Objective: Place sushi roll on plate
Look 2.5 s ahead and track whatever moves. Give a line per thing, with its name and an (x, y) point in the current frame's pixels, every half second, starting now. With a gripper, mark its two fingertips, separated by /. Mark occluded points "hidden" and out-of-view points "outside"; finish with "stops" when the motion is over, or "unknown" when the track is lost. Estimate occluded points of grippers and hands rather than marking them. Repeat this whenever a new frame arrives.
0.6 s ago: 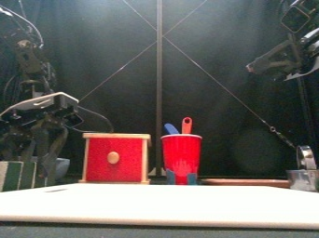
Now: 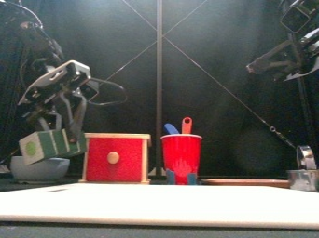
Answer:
green toy sushi roll: (53, 146) (130, 97) (194, 100) (224, 120) (229, 134) (230, 143)
left gripper: (74, 142)/(51, 144) (142, 83)/(125, 98) (206, 84)/(191, 97) (236, 106)/(220, 116) (241, 124)/(225, 130) (243, 136)/(226, 139)

